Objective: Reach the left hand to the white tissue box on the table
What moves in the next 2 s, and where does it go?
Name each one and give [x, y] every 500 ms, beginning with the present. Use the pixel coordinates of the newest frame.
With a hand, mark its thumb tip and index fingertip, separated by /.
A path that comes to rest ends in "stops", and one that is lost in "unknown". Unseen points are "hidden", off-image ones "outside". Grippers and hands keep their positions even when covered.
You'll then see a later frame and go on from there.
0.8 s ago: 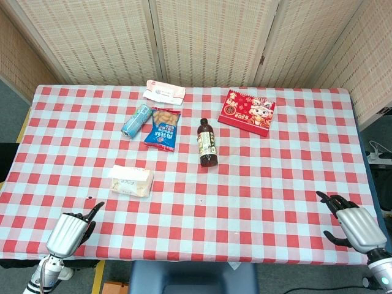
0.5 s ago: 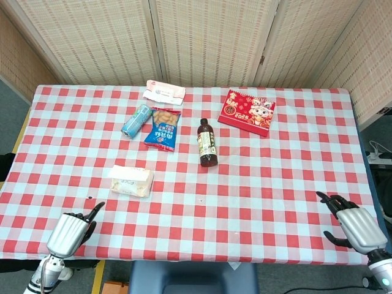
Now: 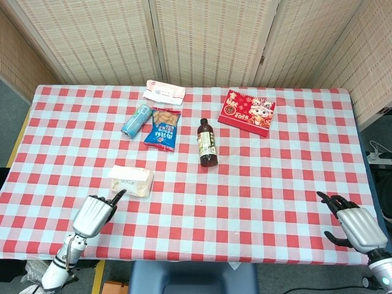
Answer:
white tissue sheet: [129, 173] [129, 173] [128, 174] [113, 170] [66, 171]
left robot hand: [116, 206]/[126, 190] [134, 186]/[145, 169] [134, 183]/[140, 173] [125, 175]/[130, 167] [64, 183]/[67, 173]

